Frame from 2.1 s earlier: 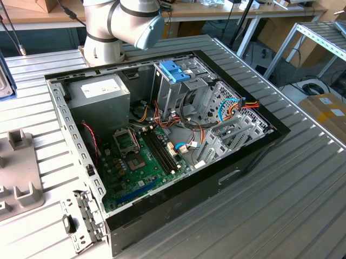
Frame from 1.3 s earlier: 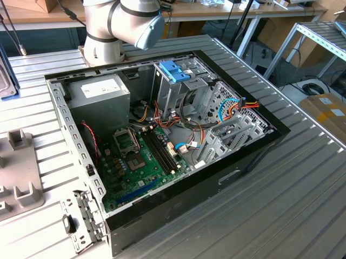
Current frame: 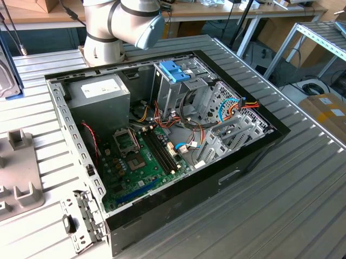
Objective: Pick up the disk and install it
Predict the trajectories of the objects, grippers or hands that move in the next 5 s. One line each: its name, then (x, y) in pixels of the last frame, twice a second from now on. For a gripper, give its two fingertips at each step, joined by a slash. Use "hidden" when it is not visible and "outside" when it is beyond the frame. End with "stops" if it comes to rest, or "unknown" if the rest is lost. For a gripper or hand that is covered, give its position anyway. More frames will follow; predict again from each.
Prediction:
hard disk in blue caddy: (8, 75) (8, 73) (9, 72) (9, 70) (9, 69) (10, 68) (10, 67) (10, 65) (11, 64) (11, 63) (12, 61)

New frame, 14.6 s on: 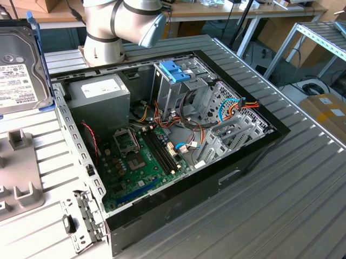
hard disk in blue caddy: (17, 68) (18, 68) (19, 68) (20, 69) (21, 69) (22, 69) (23, 69) stops

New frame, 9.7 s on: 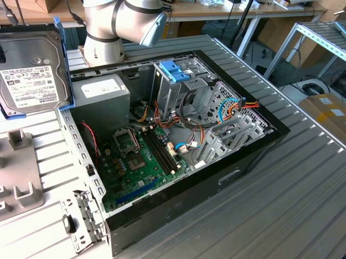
hard disk in blue caddy: (30, 71) (31, 71) (31, 71) (32, 71) (33, 71) (33, 71) (34, 72) (35, 72) (38, 72) (41, 72) (44, 72)
robot gripper: (2, 62)/(2, 54) (2, 62)/(2, 55) (2, 62)/(2, 55) (3, 62)/(3, 55) (3, 62)/(3, 55) (4, 62)/(4, 55) (5, 63)/(5, 56) (5, 63)/(5, 56) (8, 63)/(8, 56) (12, 64)/(12, 57) (15, 64)/(15, 57)

